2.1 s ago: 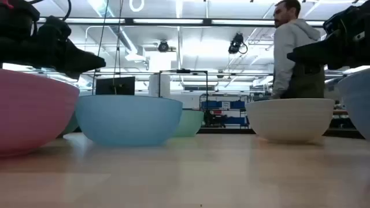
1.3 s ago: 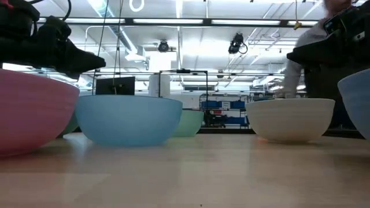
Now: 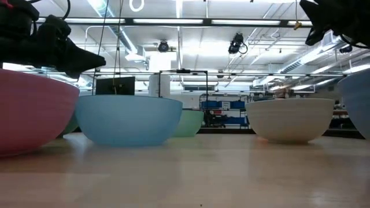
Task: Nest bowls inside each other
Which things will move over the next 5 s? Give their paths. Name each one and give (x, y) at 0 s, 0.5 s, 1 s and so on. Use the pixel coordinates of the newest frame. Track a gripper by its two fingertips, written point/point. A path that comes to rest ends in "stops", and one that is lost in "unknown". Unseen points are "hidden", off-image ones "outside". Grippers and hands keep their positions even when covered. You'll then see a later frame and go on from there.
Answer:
robot's left gripper: (105, 62)/(103, 59) (104, 40)/(102, 34) (99, 20)/(96, 12) (104, 13)/(101, 5) (136, 30)/(134, 21) (130, 56)/(130, 54) (120, 50)/(121, 48) (115, 51)/(116, 49) stops
robot's right gripper: outside/(300, 3) outside outside outside/(291, 1) (246, 12)/(245, 23) (212, 57)/(219, 63) (198, 86)/(206, 88) (201, 103)/(210, 105) (193, 105)/(202, 108) (192, 114)/(201, 117) (194, 121)/(195, 121)

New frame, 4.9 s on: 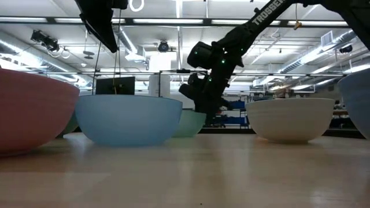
light blue bowl: (129, 120) (129, 120) (129, 120) (129, 120) (132, 120) (143, 120) stops
light green bowl: (179, 124) (175, 99) (158, 64) (144, 43) (142, 79) (143, 107) stops
robot's left gripper: (115, 52)/(116, 49) (104, 54)/(104, 52) (105, 32)/(106, 27) (109, 25)/(109, 19) stops
robot's right gripper: (195, 123)/(197, 124) (190, 98)/(190, 98) (177, 63)/(177, 64) (159, 71)/(159, 71) (160, 91)/(160, 91) (158, 89)/(164, 94) (159, 76)/(164, 82) (161, 76)/(164, 79) (168, 84)/(171, 86) (163, 69)/(166, 71) (165, 87)/(167, 88)

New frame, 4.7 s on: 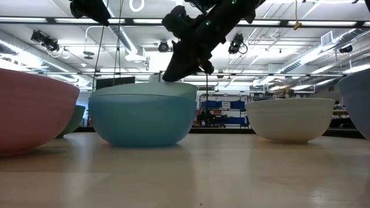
light blue bowl: (143, 120) (141, 120) (140, 120) (139, 120) (139, 120) (139, 120) (139, 120) (139, 120) (139, 120) (139, 120) (152, 118)
light green bowl: (143, 109) (141, 105) (140, 104) (140, 104) (139, 104) (139, 104) (139, 104) (139, 104) (139, 104) (139, 104) (153, 99)
orange bowl: hidden hidden hidden hidden hidden hidden hidden hidden (224, 60) (187, 47) (171, 61)
robot's left gripper: (109, 25)/(110, 18) (109, 25)/(110, 18) (109, 25)/(110, 18) (97, 30)/(97, 22) (57, 44)/(59, 39) (57, 44)/(59, 39) (62, 42)/(64, 37) (62, 42)/(64, 37) (64, 42)/(66, 38) stops
robot's right gripper: (164, 79)/(167, 80) (167, 93)/(169, 94) (165, 88)/(166, 89) (242, 83)/(243, 82) (266, 90)/(268, 89) (269, 112)/(272, 112) (267, 116)/(270, 115) (274, 125)/(274, 125) (226, 64)/(226, 64) (177, 19)/(177, 19) (165, 50)/(165, 50)

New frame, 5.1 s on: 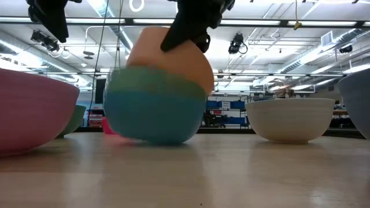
light blue bowl: (155, 117) (167, 120) (172, 121) stops
light green bowl: (156, 98) (168, 102) (172, 103) stops
orange bowl: (169, 65) (173, 90) (173, 100) stops
dark green bowl: (55, 121) (55, 121) (55, 121) (55, 121) (55, 121) (55, 121) (55, 121) (55, 121) (58, 120) (96, 83) (137, 59)
robot's left gripper: (65, 42)/(67, 38) (66, 42)/(69, 37) (67, 42)/(70, 37) (59, 49)/(61, 46) (58, 79)/(59, 76) (54, 97)/(55, 94) (54, 101)/(56, 98) (56, 104)/(58, 102) (57, 111)/(58, 111) (91, 87)/(91, 87) (149, 16)/(149, 16)
robot's right gripper: (164, 50)/(164, 50) (172, 58)/(173, 61) (177, 45)/(179, 49) outside outside outside outside outside outside outside outside

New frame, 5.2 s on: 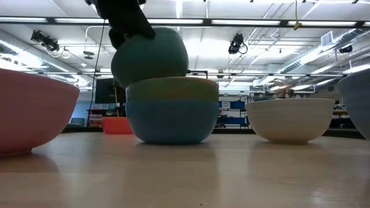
light blue bowl: (172, 121) (167, 121) (161, 121) stops
light green bowl: (172, 102) (167, 102) (162, 101) stops
orange bowl: (173, 98) (168, 98) (163, 98) stops
dark green bowl: (150, 60) (155, 70) (161, 81) (161, 91) stops
white bowl: (290, 120) (290, 120) (290, 120) (290, 120) (290, 120) (290, 120) (290, 120) (295, 119) (275, 105) (217, 72) (169, 50)
robot's left gripper: (153, 37)/(153, 36) (160, 50)/(161, 44) (155, 50)/(155, 35) (156, 36)/(156, 21) (112, 38)/(113, 33) (101, 28)/(102, 24) (99, 24)/(101, 20) (99, 24)/(101, 20) (95, 27)/(97, 24) stops
robot's right gripper: outside outside (281, 23)/(283, 25) (291, 37)/(293, 40) (286, 57)/(288, 69) (295, 88)/(294, 94) (295, 94)/(292, 101) (307, 115)/(304, 119) (275, 92)/(275, 92) outside (156, 39)/(156, 39)

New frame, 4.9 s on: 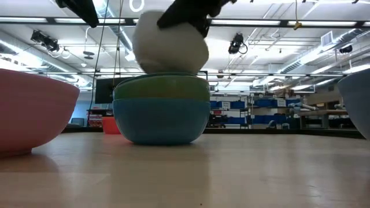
white bowl: (170, 45) (167, 71) (164, 82) stops
grey-blue bowl: (361, 105) (361, 105) (361, 105) (361, 105) (361, 105) (365, 91) (367, 78) (365, 81) (360, 95) (335, 98) (248, 47)
robot's right gripper: (159, 28)/(159, 28) (158, 63)/(158, 64) (163, 35)/(165, 45) outside/(264, 8) outside outside outside outside outside outside (251, 35)/(251, 35)

